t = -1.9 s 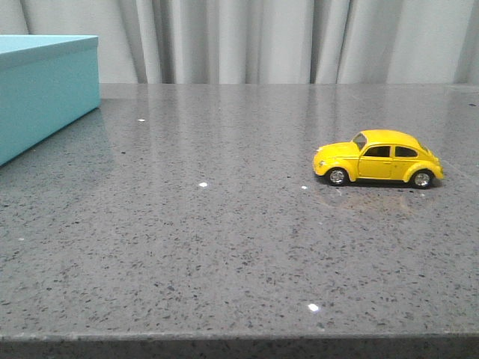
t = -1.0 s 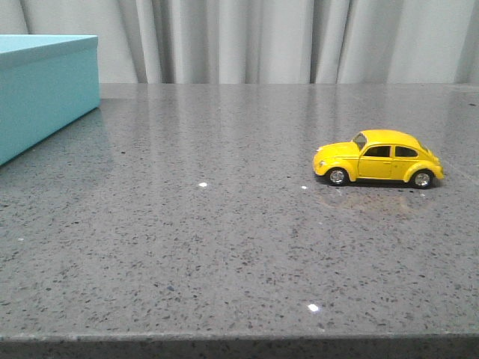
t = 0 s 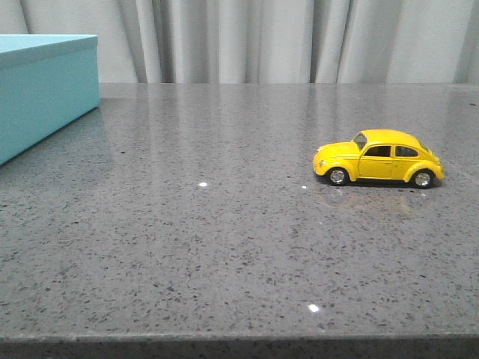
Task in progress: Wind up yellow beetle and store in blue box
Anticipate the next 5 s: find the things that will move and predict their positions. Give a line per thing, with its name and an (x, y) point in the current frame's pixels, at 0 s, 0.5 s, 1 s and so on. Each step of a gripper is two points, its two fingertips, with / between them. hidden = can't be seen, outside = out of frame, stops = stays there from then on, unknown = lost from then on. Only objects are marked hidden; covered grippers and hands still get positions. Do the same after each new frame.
yellow toy beetle car: (379, 159) (379, 159) (379, 159) (379, 159) (379, 159) (379, 159) (379, 159) (375, 159) (381, 159) (442, 159) (475, 159)
right gripper: outside outside outside outside outside (426, 89)/(473, 102) (373, 122)/(442, 132) (356, 143)/(430, 151) (362, 148)/(436, 155) (431, 149)/(466, 156) outside

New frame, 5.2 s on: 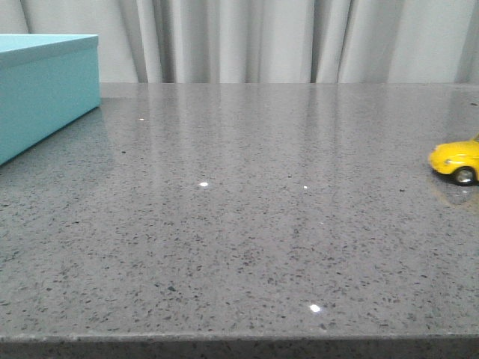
yellow toy beetle car: (478, 159) (289, 150) (86, 140) (84, 140) (83, 140) (83, 140) (83, 140) (87, 132) (92, 121) hidden hidden
left gripper: outside outside outside outside (45, 28)/(63, 13) (63, 94)/(77, 68) (81, 147)/(91, 119) (90, 141)/(99, 125) (96, 126)/(103, 111) outside outside

